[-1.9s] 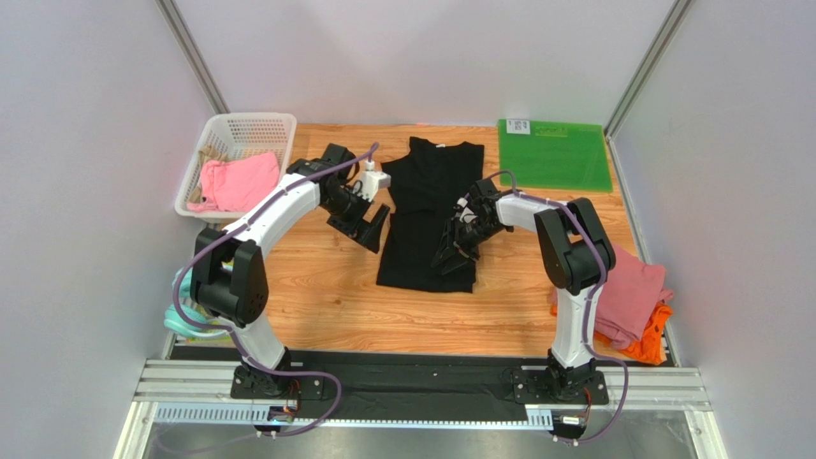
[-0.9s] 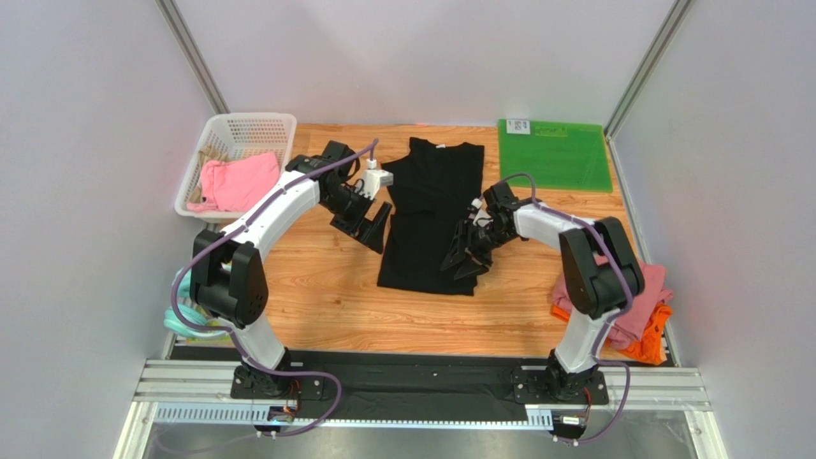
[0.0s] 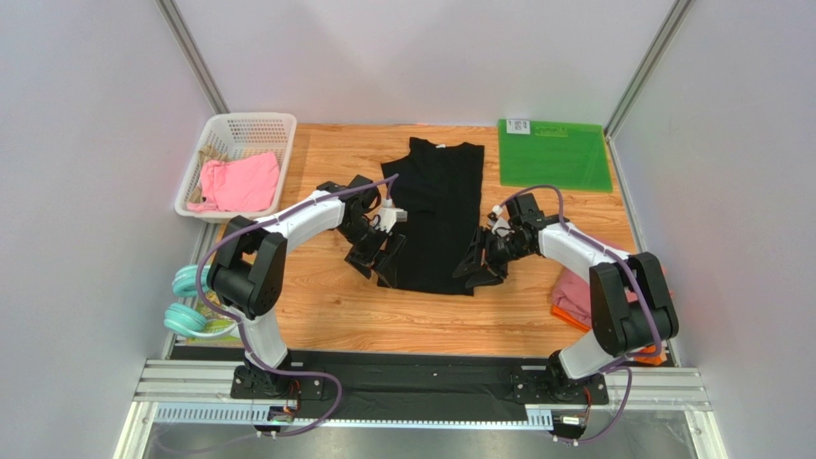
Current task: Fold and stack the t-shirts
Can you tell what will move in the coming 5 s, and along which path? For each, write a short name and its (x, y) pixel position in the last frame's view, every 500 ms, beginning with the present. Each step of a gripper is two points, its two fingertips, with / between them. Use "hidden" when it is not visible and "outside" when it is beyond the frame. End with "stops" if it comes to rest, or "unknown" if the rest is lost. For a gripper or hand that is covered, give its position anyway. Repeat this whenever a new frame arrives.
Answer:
black t-shirt: (432, 217) (432, 217) (432, 217) (432, 217) (432, 217) (432, 217) (432, 217) (433, 218) (431, 231) (427, 248) (425, 249)
robot's left gripper: (372, 278)/(395, 286) (371, 273)/(394, 283) (371, 273)/(394, 283) (371, 284)/(396, 290) (372, 286)/(397, 291) (374, 289)/(398, 291) (376, 290)/(396, 291) (387, 285)/(387, 285) (384, 283)/(384, 283) (382, 310)/(382, 310) (379, 312)/(379, 312)
robot's right gripper: (454, 275)/(465, 284) (453, 292)/(463, 301) (456, 285)/(466, 293) (471, 292)/(482, 302) (470, 291)/(480, 301) (464, 288)/(472, 297) (460, 291)/(466, 297) (465, 295)/(465, 295) (468, 287)/(468, 287) (470, 305)/(470, 305) (474, 296)/(474, 296)

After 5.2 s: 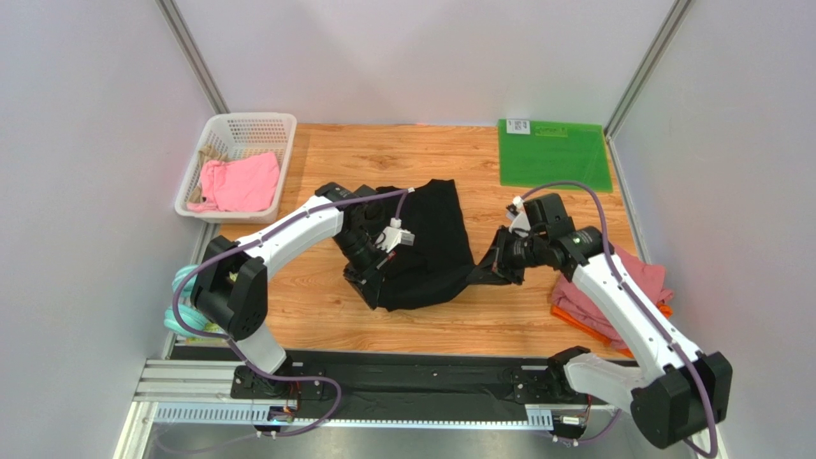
black t-shirt: (423, 247) (416, 235) (411, 219) (408, 209) (408, 209) (408, 209) (414, 207) (414, 207) (414, 207) (412, 207) (413, 215)
robot's left gripper: (375, 307)/(375, 307) (375, 240)/(375, 240) (368, 221)/(368, 221) (353, 198)/(373, 201) (349, 178)/(374, 182) (340, 164)/(363, 167) (340, 177)/(361, 180) (343, 188)/(363, 190) (344, 192)/(364, 193) stops
robot's right gripper: (470, 280)/(470, 280) (457, 227)/(457, 227) (446, 191)/(446, 191) (440, 179)/(446, 187) (452, 163)/(465, 174) (392, 179)/(400, 188) (412, 188)/(419, 200) (458, 169)/(467, 182) (464, 177)/(480, 192) (447, 180)/(463, 193) (439, 202)/(439, 202)

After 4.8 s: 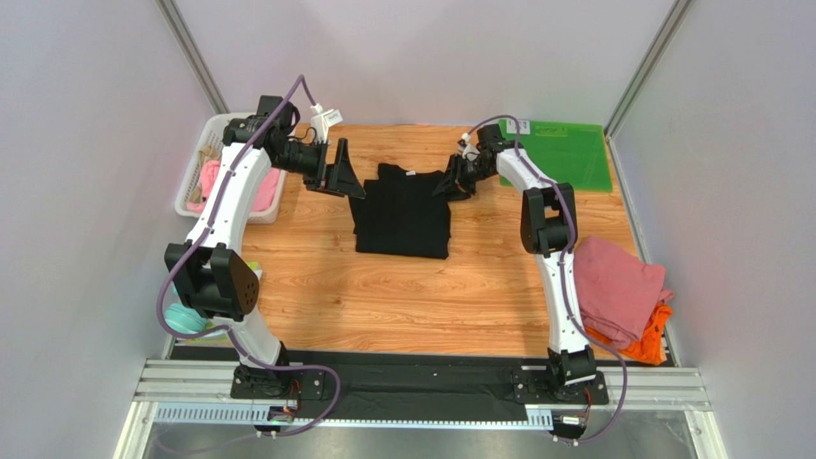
black t-shirt: (403, 212) (436, 222) (488, 239) (548, 260) (570, 261) (580, 264) (586, 269) (588, 274) (589, 276) (591, 276) (595, 284)
robot's left gripper: (345, 194)/(364, 194) (343, 204)/(362, 206) (333, 217)/(353, 225) (332, 218)/(351, 229) (333, 221)/(352, 231) (335, 221)/(353, 230) (334, 218)/(352, 227) stops
robot's right gripper: (436, 196)/(442, 201) (446, 213)/(446, 213) (519, 217)/(519, 217) (577, 241)/(577, 241) (611, 238)/(611, 238) (621, 234)/(621, 234) (633, 251)/(633, 252) (603, 282)/(610, 301) (601, 225)/(604, 241) (593, 261)/(598, 277) (594, 284)/(595, 300)

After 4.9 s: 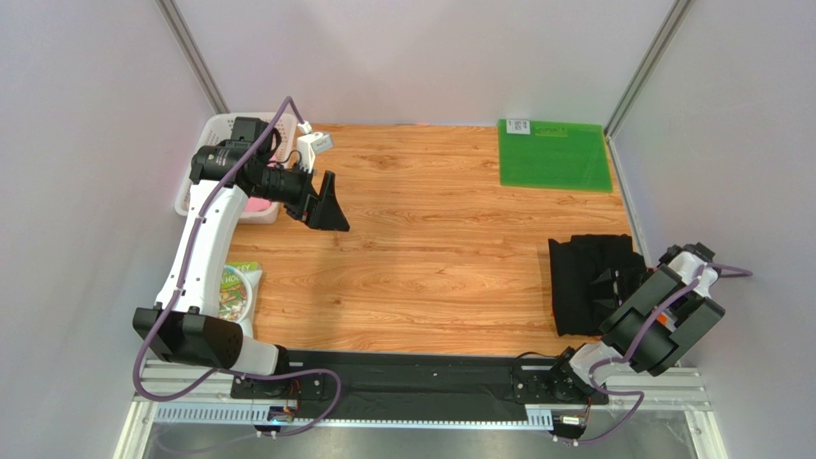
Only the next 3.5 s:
robot's left gripper: (330, 215)/(349, 227) (329, 215)/(348, 227) (326, 213)/(346, 227) (328, 218)/(347, 229) (327, 218)/(347, 229) (320, 225)/(344, 235) (309, 204)/(338, 214) (301, 191)/(333, 201)
robot's right gripper: (594, 285)/(596, 301) (595, 256)/(596, 272) (601, 278)/(599, 294) (609, 289)/(603, 303) (594, 260)/(590, 273) (553, 231)/(552, 242) (562, 184)/(572, 197) (501, 169)/(534, 174)

